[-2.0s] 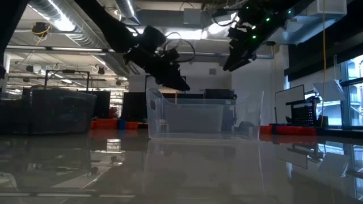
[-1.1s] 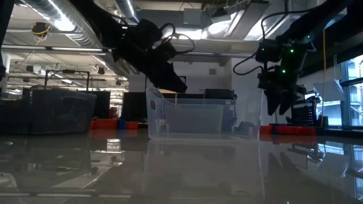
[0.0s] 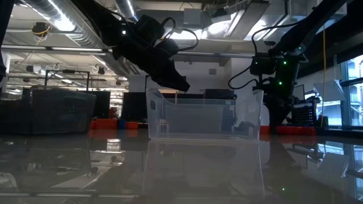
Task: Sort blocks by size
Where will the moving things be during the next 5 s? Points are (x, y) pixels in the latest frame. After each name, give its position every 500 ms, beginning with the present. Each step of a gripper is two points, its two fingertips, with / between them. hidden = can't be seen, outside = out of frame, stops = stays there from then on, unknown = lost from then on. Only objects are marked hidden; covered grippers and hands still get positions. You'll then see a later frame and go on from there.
small blue block: (273, 129) (247, 106) (222, 97) hidden hidden hidden hidden hidden hidden hidden hidden
robot's right gripper: (273, 127)/(277, 126) (255, 103)/(259, 104) (216, 91)/(220, 93) (209, 96)/(214, 100) (233, 87)/(239, 88) (275, 96)/(282, 94) (290, 113)/(296, 111) (287, 124)/(291, 121) (279, 126)/(283, 123) (280, 120)/(283, 117) (290, 125)/(295, 123)

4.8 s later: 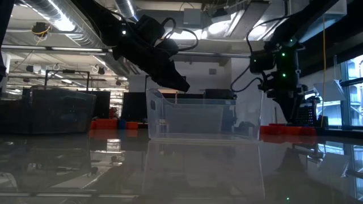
small red block: (293, 131) (293, 131) (293, 131) (293, 131) (266, 115) (232, 95) (208, 92) hidden hidden hidden hidden
robot's left gripper: (187, 90)/(188, 87) (187, 90)/(188, 87) (187, 90)/(188, 87) (187, 90)/(188, 87) (187, 90)/(188, 87) (176, 76)/(176, 72) (170, 78)/(171, 75) stops
robot's right gripper: (289, 120)/(294, 118) (289, 126)/(295, 124) (291, 128)/(296, 126) (292, 134)/(296, 132) (276, 118)/(280, 117) (223, 90)/(227, 93) (200, 87)/(203, 90) (198, 92)/(204, 95) (224, 80)/(230, 82) (266, 89)/(274, 86) (268, 112)/(280, 111)

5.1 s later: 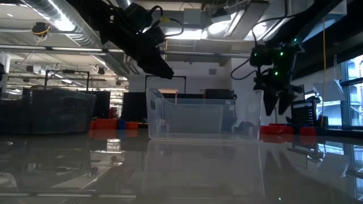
small red block: hidden hidden hidden hidden hidden (218, 88) (207, 90) hidden hidden hidden hidden
robot's right gripper: (268, 116)/(279, 115) (263, 127)/(275, 126) (261, 130)/(274, 128) (262, 133)/(271, 132) (255, 120)/(261, 120) (220, 93)/(224, 95) (200, 87)/(204, 89) (201, 89)/(208, 92) (242, 89)/(250, 87) (255, 107)/(265, 106) (251, 124)/(261, 123)

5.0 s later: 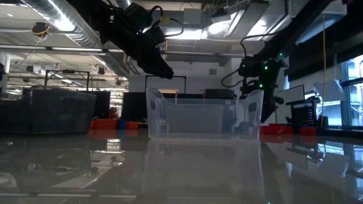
small red block: hidden hidden (257, 119) (227, 97) (206, 93) hidden hidden hidden hidden hidden hidden
robot's right gripper: (251, 124)/(261, 123) (254, 131)/(262, 130) (251, 121)/(256, 120) (215, 91)/(219, 94) (197, 93)/(201, 95) (199, 94)/(205, 96) (231, 81)/(238, 80) (263, 96)/(271, 94) (272, 113)/(276, 112) (271, 122)/(275, 121) (270, 125)/(275, 123)

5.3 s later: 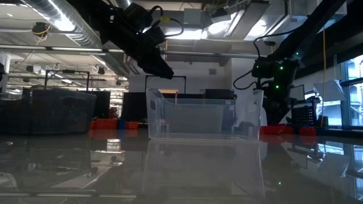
small red block: hidden hidden hidden hidden hidden hidden hidden (265, 116) (228, 96) (205, 90) hidden
robot's left gripper: (172, 78)/(172, 75) (172, 78)/(172, 74) (173, 76)/(173, 73) (173, 76)/(174, 73) (176, 75)/(176, 72) (175, 77)/(175, 73) (175, 77)/(175, 73) (176, 74)/(177, 71) stops
robot's right gripper: (269, 127)/(274, 126) (268, 127)/(273, 126) (263, 119)/(272, 119) (267, 118)/(276, 118) (260, 120)/(270, 120) (263, 124)/(272, 122) (268, 132)/(273, 130) (258, 116)/(262, 115) (219, 90)/(222, 92) (199, 89)/(203, 91) (198, 90)/(205, 93)

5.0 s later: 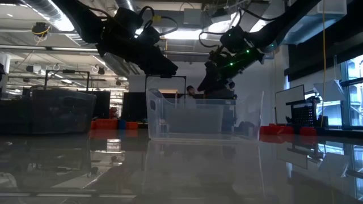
large red block: (132, 125) (132, 125) (132, 125) (132, 125) (132, 125) (134, 126) (137, 119) (140, 110) (141, 107) (155, 96) (179, 77)
robot's left gripper: (176, 73)/(177, 69) (175, 75)/(176, 70) (171, 82)/(173, 79) (142, 87)/(148, 87) (128, 111)/(136, 112) (129, 123)/(135, 124) (136, 124)/(139, 125) (137, 102)/(145, 101) (135, 109)/(143, 109) (164, 85)/(169, 81) (183, 72)/(182, 69)
robot's right gripper: (198, 90)/(205, 93) (210, 73)/(215, 76) (222, 86)/(227, 89) (228, 95)/(233, 98) stops

